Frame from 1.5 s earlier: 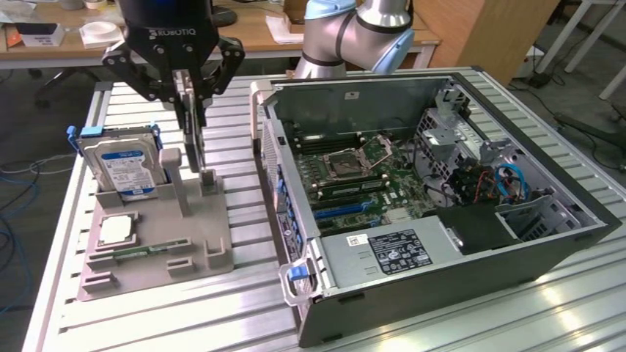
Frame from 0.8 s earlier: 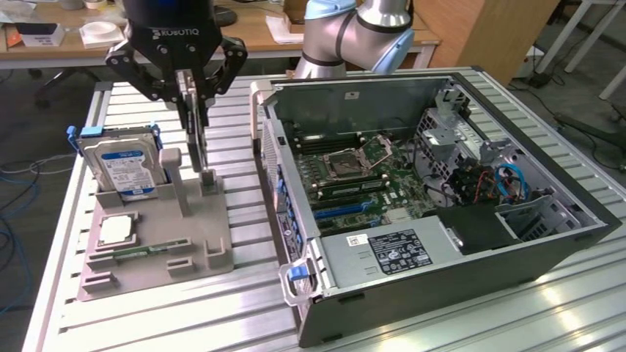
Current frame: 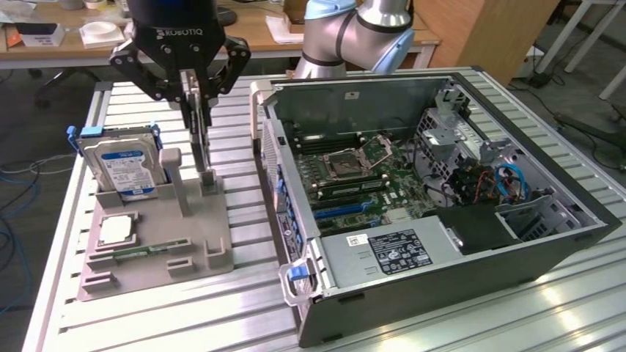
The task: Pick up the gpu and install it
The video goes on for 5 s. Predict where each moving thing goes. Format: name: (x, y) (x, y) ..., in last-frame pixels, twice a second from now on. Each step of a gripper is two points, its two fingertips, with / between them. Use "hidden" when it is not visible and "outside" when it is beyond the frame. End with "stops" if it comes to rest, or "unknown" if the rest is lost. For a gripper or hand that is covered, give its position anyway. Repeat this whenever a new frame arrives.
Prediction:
graphics card: (199, 125) (200, 125) (202, 125) (204, 124) (206, 124) (207, 124) (208, 124) stops
gripper: (206, 126)/(191, 128) (208, 126)/(193, 128) (209, 126)/(195, 127) (211, 126)/(197, 127) (213, 125)/(198, 127) (214, 125)/(200, 127) (215, 125)/(201, 127) stops

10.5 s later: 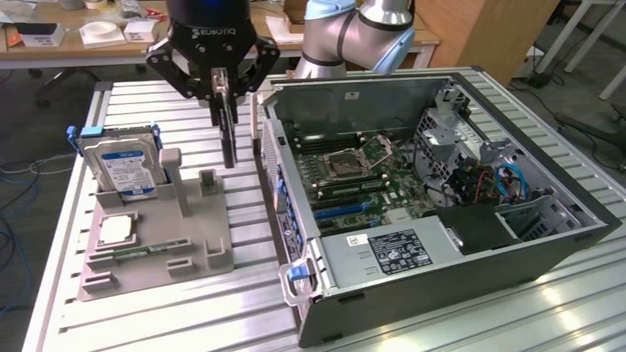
graphics card: (226, 122) (227, 122) (229, 121) (230, 121) (231, 121) (232, 121) (234, 121) (235, 121) stops

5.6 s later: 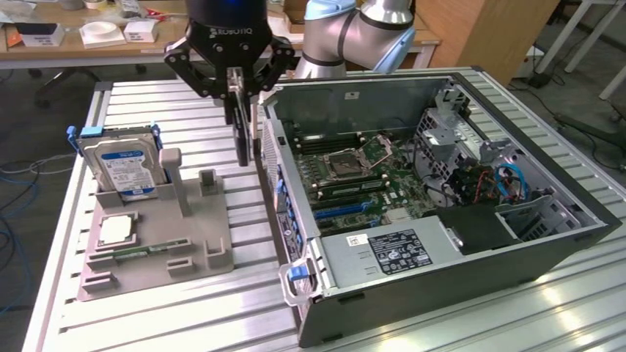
graphics card: (241, 120) (241, 120) (243, 120) (244, 120) (246, 120) (247, 120) (250, 119) (252, 119) (255, 119) (259, 119) (261, 119)
gripper: (245, 122)/(231, 124) (246, 122)/(232, 124) (246, 122)/(233, 124) (247, 122)/(234, 124) (249, 122)/(235, 123) (250, 122)/(237, 123) (253, 121)/(239, 123) (255, 121)/(241, 123) (258, 121)/(245, 123) stops

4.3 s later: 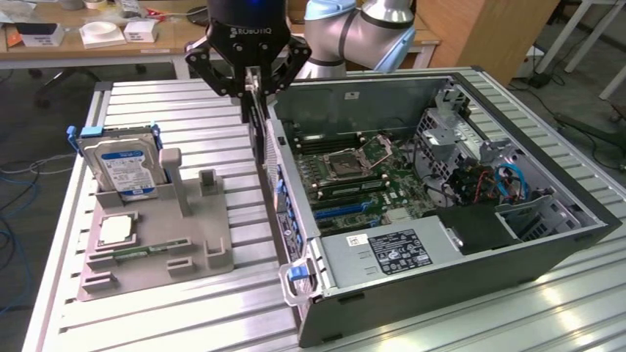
graphics card: (257, 119) (260, 119) (262, 118) (264, 118) (265, 118) (267, 118) (269, 118) (270, 118) (271, 118) stops
gripper: (260, 121)/(246, 122) (262, 121)/(248, 122) (264, 120)/(250, 122) (265, 120)/(252, 122) (267, 120)/(254, 122) (268, 120)/(255, 121) (270, 120)/(256, 121) (271, 120)/(258, 121) (272, 120)/(259, 121) stops

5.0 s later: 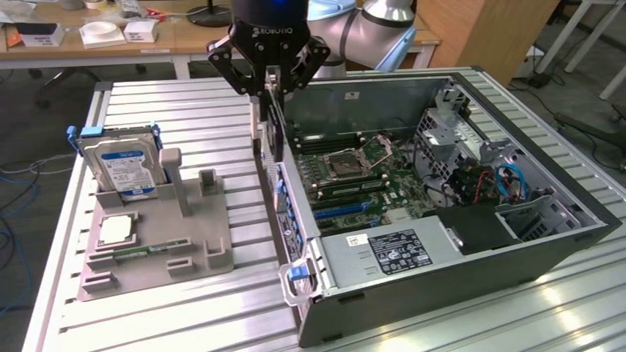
graphics card: (276, 117) (278, 117) (280, 117) (282, 117) (285, 116) (287, 116) (289, 116) (292, 116) (294, 115) stops
gripper: (276, 119)/(263, 121) (278, 119)/(265, 120) (280, 119)/(267, 120) (282, 119)/(269, 120) (284, 118)/(271, 120) (286, 118)/(273, 120) (288, 118)/(275, 120) (290, 118)/(277, 119) (292, 118)/(280, 119) stops

